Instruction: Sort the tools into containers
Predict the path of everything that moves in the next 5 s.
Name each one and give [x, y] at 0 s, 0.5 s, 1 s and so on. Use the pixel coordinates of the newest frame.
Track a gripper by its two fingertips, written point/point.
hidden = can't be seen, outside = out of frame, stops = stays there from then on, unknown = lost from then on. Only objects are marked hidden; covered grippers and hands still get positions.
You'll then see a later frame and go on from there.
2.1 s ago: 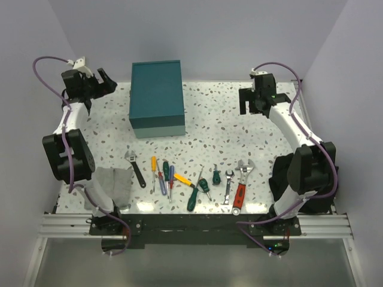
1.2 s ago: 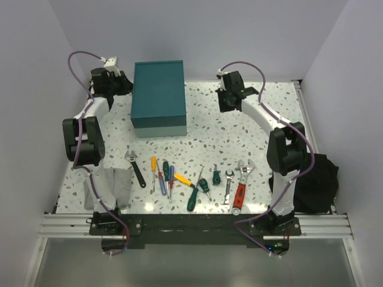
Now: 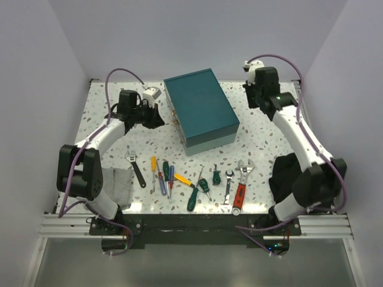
clear plastic drawer: [201, 120] [201, 120] [200, 118] [199, 116] [200, 114] [188, 117] [168, 122] [164, 124] stops
robot's left gripper: [164, 123]/[164, 123] [161, 119]/[166, 120] [160, 123]/[166, 122] [167, 122]/[174, 120] [170, 120]/[177, 117] [161, 123]/[168, 120] [141, 131]/[148, 128] [120, 133]/[135, 131] [120, 147]/[131, 147] [122, 153]/[129, 153] [125, 154]/[125, 154]
robot's right gripper: [251, 99]/[251, 99] [236, 130]/[236, 130] [230, 127]/[230, 127] [233, 115]/[233, 115] [223, 97]/[235, 91] [210, 99]/[221, 95] [211, 98]/[221, 94] [212, 99]/[222, 95] [208, 101]/[219, 95] [196, 102]/[207, 94] [163, 142]/[171, 133]

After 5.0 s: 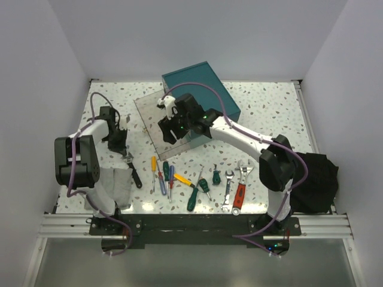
black-handled adjustable wrench: [133, 170] [136, 164] [140, 154] [147, 130] [161, 124] [164, 126] stops
red-handled adjustable wrench: [242, 187] [242, 187] [242, 187] [242, 187] [242, 187] [242, 187] [242, 187] [244, 186] [253, 185] [251, 184] [240, 182]
robot's left gripper: [125, 154]/[125, 154] [126, 146]/[126, 146] [129, 136]/[129, 136] [137, 107]/[137, 107] [150, 108]/[152, 107] [149, 96]/[155, 94] [181, 102]/[189, 110] [192, 128]/[199, 136] [204, 138]/[210, 147] [207, 137]/[213, 146] [222, 144]/[228, 153]
robot's right gripper: [165, 139]/[173, 130] [140, 154]/[147, 145] [136, 152]/[143, 143] [166, 106]/[177, 96] [222, 126]/[236, 117] [245, 140]/[258, 137] [249, 159]/[259, 159] [246, 163]/[255, 163] [241, 161]/[250, 162] [242, 158]/[251, 158] [253, 161]/[256, 163]

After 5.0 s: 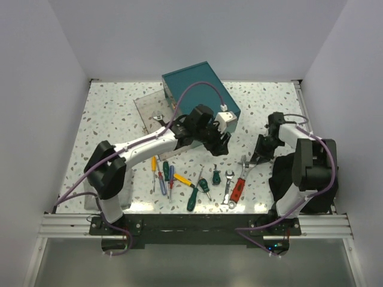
red-handled adjustable wrench: [241, 182] [234, 177] [236, 175] [236, 175] [236, 170] [228, 142] [204, 91] [160, 100] [159, 116] [165, 122] [162, 126]
silver open-ended spanner: [227, 191] [222, 189] [221, 188] [220, 187] [218, 183] [215, 178] stops
short green screwdriver: [206, 188] [206, 188] [205, 189] [204, 189] [202, 184] [200, 178] stops
robot's left gripper: [222, 144]/[228, 153] [236, 158]/[241, 166] [241, 169]/[243, 174] [242, 172]/[244, 176] [243, 167]/[243, 168] [243, 144]/[244, 145] [203, 83]/[203, 84] [159, 95]/[160, 94] [158, 111]/[158, 110] [163, 116]/[165, 112] [157, 102]/[161, 94]
robot's right gripper: [252, 161]/[256, 163] [254, 159]/[256, 162] [254, 158]/[256, 161] [254, 158]/[257, 162] [261, 142]/[266, 147] [280, 113]/[287, 117] [278, 121]/[284, 126] [277, 126]/[283, 130] [277, 131]/[284, 135] [272, 140]/[278, 143] [244, 146]/[250, 142]

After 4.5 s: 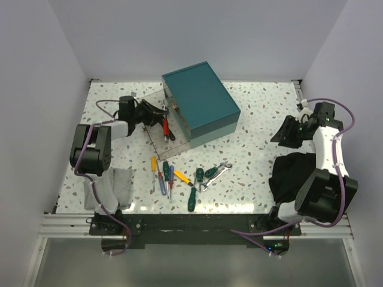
red-handled adjustable wrench: [165, 122] [162, 126] [160, 129] [160, 129] [160, 129] [160, 129] [160, 129] [160, 129] [160, 129] [164, 132] [164, 132]
short green screwdriver: [200, 178] [200, 178] [200, 178] [200, 178] [200, 178] [200, 178] [200, 179] [198, 173] [192, 157] [195, 159] [195, 159]
stubby green screwdriver: [213, 171] [213, 171] [213, 171] [213, 171] [213, 171] [213, 171] [213, 171] [210, 167] [205, 155] [206, 157] hidden
robot's left gripper: [163, 117]/[166, 111] [156, 101]/[161, 93] [154, 103]/[160, 101] [170, 119]/[176, 126] [170, 121]/[175, 128] [171, 121]/[176, 128] [173, 121]/[179, 127] [178, 121]/[183, 127] [191, 132]/[196, 138] [207, 154]/[210, 161] [212, 157]/[214, 166]
robot's right gripper: [271, 140]/[278, 143] [244, 147]/[249, 143] [237, 162]/[239, 155] [233, 173]/[231, 166] [231, 173]/[230, 168] [232, 170]/[230, 163] [230, 169]/[227, 163] [228, 169]/[228, 167] [231, 172]/[231, 172] [237, 177]/[236, 177] [237, 178]/[237, 177]

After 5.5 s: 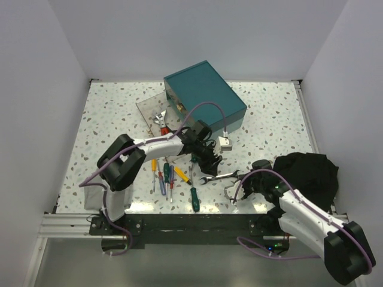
clear plastic drawer: [168, 126] [168, 126] [168, 126] [168, 126] [168, 126] [168, 126] [168, 126] [168, 126] [168, 126] [176, 123] [199, 114]
red-handled adjustable wrench: [164, 132] [164, 132] [164, 132] [164, 132] [164, 132] [164, 132] [164, 132] [164, 132] [164, 132] [171, 129] [190, 122]
silver open-ended spanner: [220, 177] [220, 176] [222, 171] [222, 149] [185, 96] [175, 108] [173, 127] [172, 130] [172, 130] [180, 127] hidden
robot's left gripper: [216, 167]/[217, 175] [222, 174]/[222, 179] [223, 175]/[223, 175] [231, 153]/[231, 154] [185, 94]/[185, 94] [162, 108]/[162, 107] [166, 118]/[170, 113] [149, 115]/[149, 115] [148, 130]/[148, 130] [156, 130]/[156, 130] [179, 125]/[179, 125]
robot's right gripper: [238, 178]/[238, 177] [238, 177]/[238, 177] [240, 178]/[239, 173] [246, 117]/[257, 104] [241, 91]/[259, 83] [229, 96]/[246, 88] [227, 98]/[243, 90] [216, 98]/[217, 98] [216, 102]/[216, 102] [212, 102]/[212, 102] [211, 104]/[211, 104]

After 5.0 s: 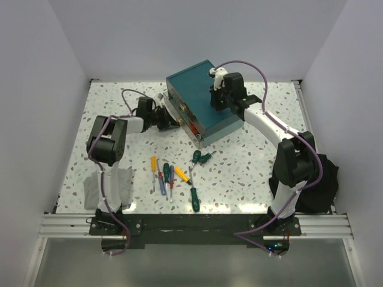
clear plastic drawer: [206, 102] [206, 102] [206, 102] [206, 102] [206, 102] [193, 106] [180, 112] stops
robot's left gripper: [180, 125]/[180, 125] [174, 125]/[178, 122] [171, 105]/[177, 101] [176, 105]/[181, 103] [179, 109]/[183, 107] [167, 113]/[170, 112] [147, 129]/[157, 128] [140, 139]/[151, 140] [147, 155]/[156, 155] [149, 156]/[154, 156] [144, 156]/[155, 156]
robot's right gripper: [211, 104]/[211, 104] [214, 103]/[214, 103] [255, 74]/[255, 74] [258, 86]/[258, 86] [249, 108]/[249, 108] [246, 78]/[246, 78] [215, 91]/[215, 91] [216, 97]/[216, 97] [215, 96]/[223, 93] stops

